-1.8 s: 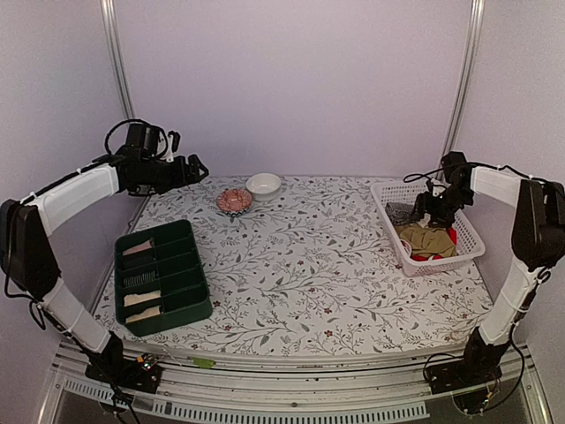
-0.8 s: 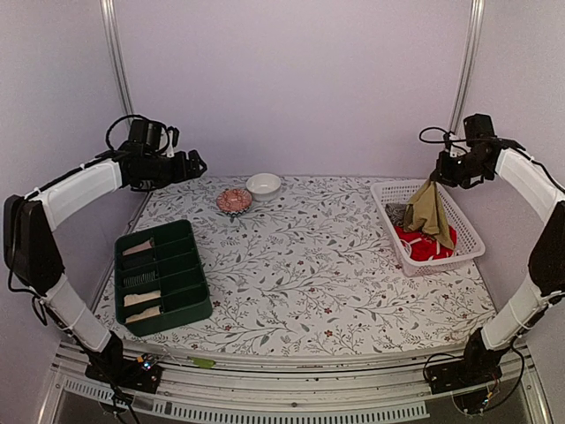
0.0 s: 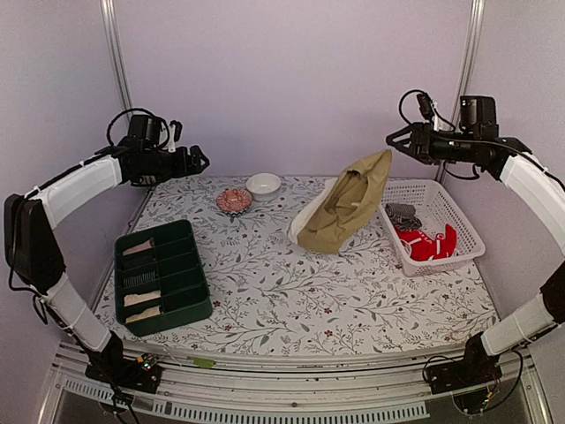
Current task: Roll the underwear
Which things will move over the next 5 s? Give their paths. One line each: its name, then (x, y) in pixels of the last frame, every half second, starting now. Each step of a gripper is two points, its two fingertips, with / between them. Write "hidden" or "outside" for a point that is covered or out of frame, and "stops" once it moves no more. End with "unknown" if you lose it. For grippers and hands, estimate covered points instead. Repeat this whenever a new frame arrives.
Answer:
khaki underwear with white waistband: (341, 208) (322, 271) (325, 286) (328, 300) (328, 298) (324, 283) (303, 196) (314, 292) (315, 298) (314, 298) (308, 297)
robot's left gripper: (182, 169)/(208, 163) (210, 184)/(230, 181) (236, 214)/(250, 214) (235, 243)/(247, 246) (246, 253)/(257, 258) (245, 251)/(256, 256) (223, 214)/(235, 217) (226, 221)/(239, 227) (271, 257)/(281, 266) (265, 281)/(266, 282) (245, 296)/(245, 296)
robot's right gripper: (387, 139)/(396, 145) (351, 209)/(364, 214) (324, 248)/(335, 250) (333, 296)/(345, 295) (331, 255)/(346, 253) (326, 253)/(327, 253) (318, 180)/(318, 180) (344, 276)/(358, 274) (328, 280)/(343, 280) (340, 273)/(340, 273) (340, 249)/(342, 249)

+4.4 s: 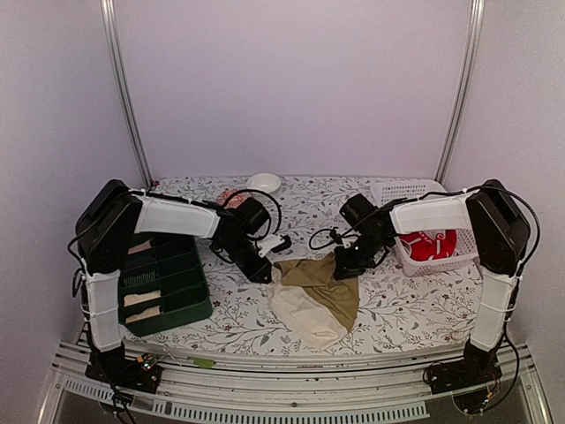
khaki underwear with white waistband: (315, 298) (309, 297) (305, 297) (305, 297) (305, 297) (305, 297) (305, 297) (305, 296) (305, 275) (303, 219) (303, 238)
robot's left gripper: (266, 278)/(269, 282) (246, 294)/(246, 294) (242, 287)/(252, 296) (265, 281)/(274, 292) (265, 268)/(266, 269) (271, 277)/(279, 285) (267, 284)/(272, 288) (266, 267)/(280, 275) (267, 267)/(270, 269) (267, 175)/(268, 175) (236, 243)/(251, 259)
robot's right gripper: (337, 276)/(340, 276) (341, 248)/(342, 248) (339, 266)/(351, 267) (339, 289)/(352, 290) (341, 292)/(355, 293) (341, 286)/(355, 287) (330, 246)/(346, 249) (327, 252)/(336, 255) (331, 249)/(331, 250) (341, 159)/(341, 159) (341, 253)/(357, 258)

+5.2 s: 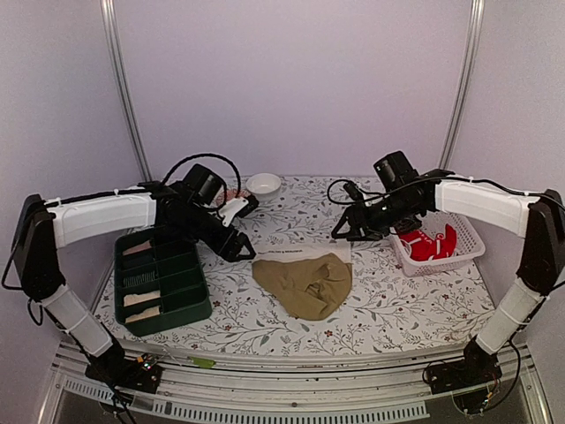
khaki underwear with white waistband: (305, 277) (305, 277) (305, 277) (305, 277) (305, 277) (305, 277) (332, 281) (334, 280) (325, 284) (316, 289) (309, 292)
white laundry basket: (426, 228) (426, 228) (426, 228) (426, 228) (426, 228) (426, 228) (425, 224) (412, 214) (412, 216) stops
robot's left gripper: (239, 244)/(254, 256) (245, 245)/(262, 252) (242, 244)/(260, 251) (232, 243)/(250, 249) (241, 243)/(257, 248) (241, 260)/(256, 265) (239, 256)/(253, 262) (267, 247)/(281, 251) (288, 255)/(289, 255) (256, 235)/(257, 235) (236, 264)/(251, 267)
robot's right gripper: (333, 236)/(347, 239) (338, 239)/(348, 241) (329, 245)/(337, 246) (330, 237)/(330, 237) (325, 240)/(336, 241) (331, 262)/(332, 262) (376, 287)/(376, 287) (378, 295)/(379, 295) (371, 262)/(371, 262) (355, 271)/(355, 271) (343, 266)/(354, 266)

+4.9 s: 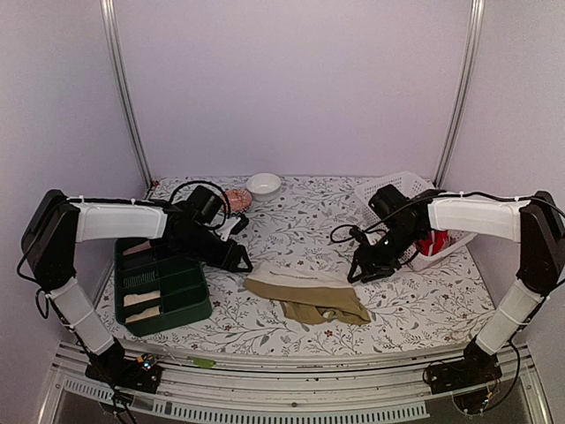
khaki underwear with white waistband: (309, 292) (310, 292) (310, 291) (311, 290) (311, 290) (321, 283) (327, 282) (334, 280) stops
robot's left gripper: (236, 266)/(252, 269) (237, 259)/(252, 263) (242, 260)/(257, 264) (250, 257)/(262, 258) (249, 257)/(262, 259) (244, 257)/(259, 259) (253, 251)/(264, 252) (271, 253)/(286, 253) (259, 255)/(269, 257) (275, 262)/(282, 265) (283, 265)/(283, 266)
robot's right gripper: (350, 280)/(363, 281) (342, 273)/(353, 273) (346, 264)/(347, 264) (358, 246)/(359, 246) (336, 269)/(348, 269) (351, 258)/(351, 257) (367, 251)/(368, 251) (385, 249)/(385, 249) stops

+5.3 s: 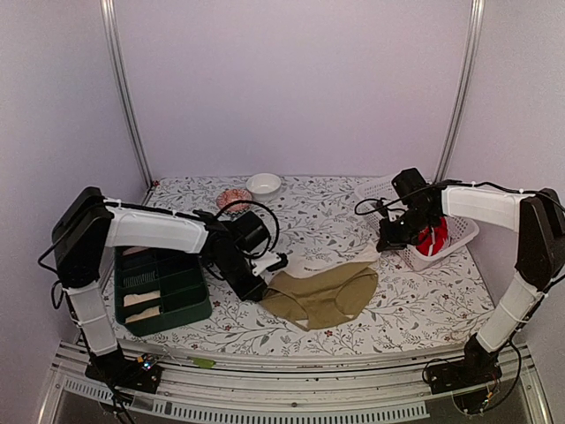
khaki underwear with white waistband: (321, 290) (319, 303) (319, 303) (319, 297) (318, 251) (309, 188) (303, 259) (290, 281) stops
robot's left gripper: (260, 300)/(260, 300) (252, 282)/(260, 288) (265, 275)/(274, 277) (285, 276)/(287, 276) (263, 199)/(264, 199) (243, 171)/(243, 171) (243, 193)/(243, 193) (220, 203)/(247, 209) (232, 229)/(252, 234) (235, 241)/(254, 247) (235, 243)/(254, 250)
robot's right gripper: (379, 248)/(379, 248) (379, 268)/(379, 268) (379, 268)/(379, 268) (377, 264)/(378, 264) (365, 209)/(366, 209) (376, 159)/(377, 159) (356, 195)/(357, 195) (344, 193)/(363, 193) (325, 250)/(333, 250) (335, 261)/(341, 261) (335, 246)/(342, 246)

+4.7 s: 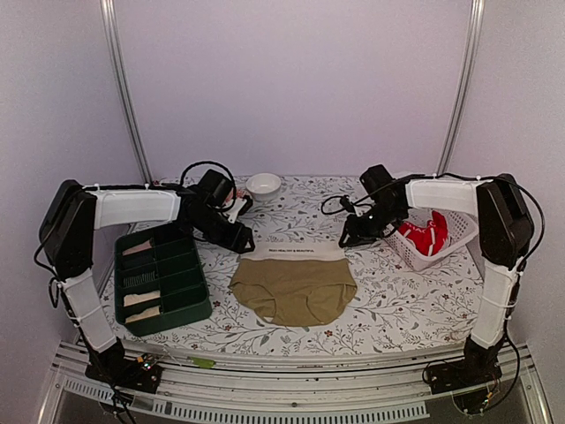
khaki underwear with white waistband: (293, 283) (293, 283) (301, 283) (304, 283) (302, 283) (299, 287) (297, 292) (297, 292) (277, 277) (276, 280) (276, 284)
robot's left gripper: (235, 243)/(254, 249) (235, 243)/(254, 251) (233, 249)/(253, 256) (246, 271)/(258, 278) (247, 283)/(253, 287) (231, 276)/(235, 279) (250, 278)/(253, 281) (245, 282)/(245, 283) (235, 238)/(240, 242) (222, 220)/(238, 229) (218, 237)/(235, 246)
robot's right gripper: (340, 245)/(347, 245) (332, 262)/(339, 261) (351, 272)/(358, 271) (347, 268)/(354, 267) (349, 283)/(355, 282) (339, 301)/(344, 299) (341, 269)/(349, 268) (344, 262)/(352, 261) (346, 260)/(353, 259) (319, 270)/(324, 269) (324, 294)/(329, 293)

